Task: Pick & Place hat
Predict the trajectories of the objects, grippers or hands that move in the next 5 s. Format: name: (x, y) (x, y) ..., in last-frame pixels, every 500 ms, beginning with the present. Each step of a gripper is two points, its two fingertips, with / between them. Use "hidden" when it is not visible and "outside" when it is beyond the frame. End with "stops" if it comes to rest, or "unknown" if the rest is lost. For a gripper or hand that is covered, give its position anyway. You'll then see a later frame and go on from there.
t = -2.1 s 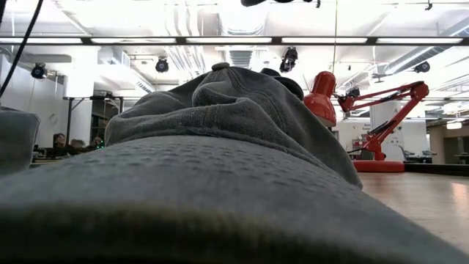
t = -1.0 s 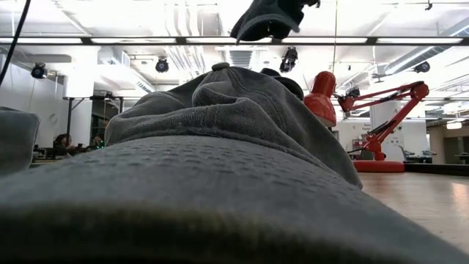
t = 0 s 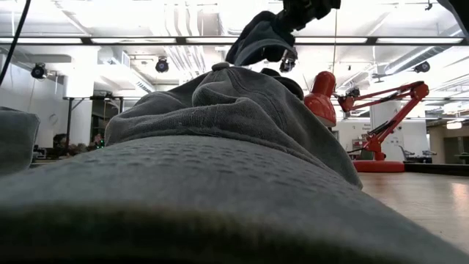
dark blue baseball cap: (262, 41) (264, 56) (264, 62) (265, 68) (265, 67) (265, 67) (265, 67) stops
robot's right gripper: (272, 28)/(272, 28) (272, 44)/(272, 44) (273, 54)/(272, 55) (280, 63)/(276, 66) (284, 55)/(279, 57) (288, 40)/(287, 41) (271, 39)/(271, 39) (267, 57)/(267, 57) (270, 63)/(270, 63) (288, 18)/(288, 18) (321, 14)/(321, 14)

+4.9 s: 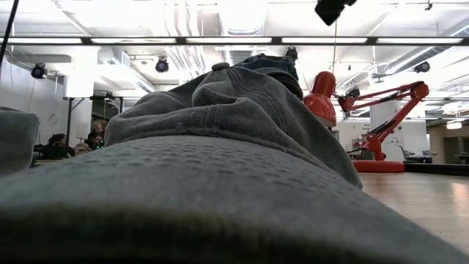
gray baseball cap: (7, 142) (7, 142) (7, 142) (7, 142) (7, 142) (7, 142) (7, 142) (7, 145) (7, 147) (16, 153) (42, 154)
robot's left gripper: outside (69, 6)/(70, 6) outside outside outside outside outside outside outside outside (36, 189)/(37, 189)
robot's right gripper: (317, 11)/(317, 11) (337, 22)/(337, 22) (348, 27)/(348, 27) (344, 38)/(344, 38) (356, 41)/(356, 41) stops

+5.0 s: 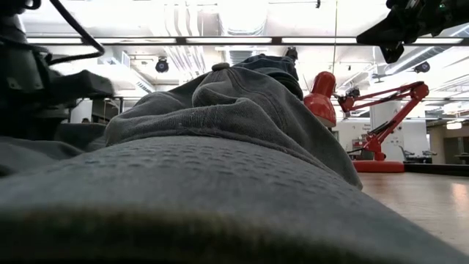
gray baseball cap: (42, 154) (74, 102) (132, 45) (171, 37) (177, 50) (181, 69) (187, 80) (191, 84) stops
robot's left gripper: (36, 189)/(37, 189) (69, 73)/(69, 73) (143, 4)/(143, 4) (175, 10)/(175, 10) (176, 38)/(176, 38) (182, 57)/(182, 57) (192, 76)/(192, 76) (195, 84)/(196, 83) stops

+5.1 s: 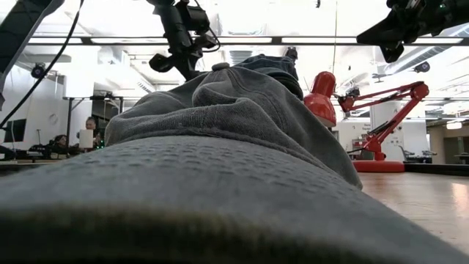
gray baseball cap: (191, 86) (192, 82) (193, 81) (195, 82) (198, 84) stops
robot's left gripper: (193, 84)/(193, 84) (193, 70)/(193, 70) (192, 73)/(192, 73) (200, 73)/(200, 73) (208, 75)/(208, 75) (210, 72)/(210, 72) (212, 73)/(212, 73) (211, 73)/(211, 73) (210, 74)/(210, 74) (208, 75)/(213, 73) (206, 70)/(213, 66)

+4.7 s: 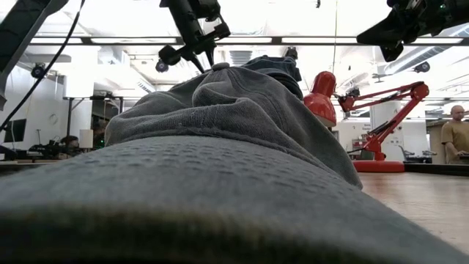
gray baseball cap: (218, 183) (218, 183) (218, 183) (218, 183) (218, 183) (218, 183) (218, 183) (219, 183) (222, 179) (224, 175) (231, 176)
robot's left gripper: (207, 75)/(214, 72) (206, 67)/(213, 63) (204, 18)/(211, 11) outside outside outside outside (206, 2)/(206, 2) (190, 13)/(219, 2) (181, 97)/(255, 75) (198, 151)/(251, 135)

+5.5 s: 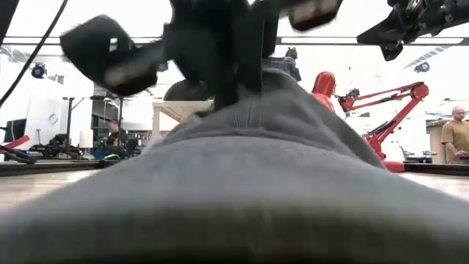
gray baseball cap: (243, 183) (174, 4) (183, 7) (190, 24) (197, 41) (202, 54) (203, 62) (204, 67) stops
robot's left gripper: (251, 112)/(252, 112) outside outside (187, 8)/(187, 8) (193, 30)/(193, 30) (197, 46)/(197, 46) (199, 58)/(199, 58) (203, 68)/(203, 68) (203, 70)/(209, 67) (203, 59)/(212, 54) (202, 52)/(211, 46)

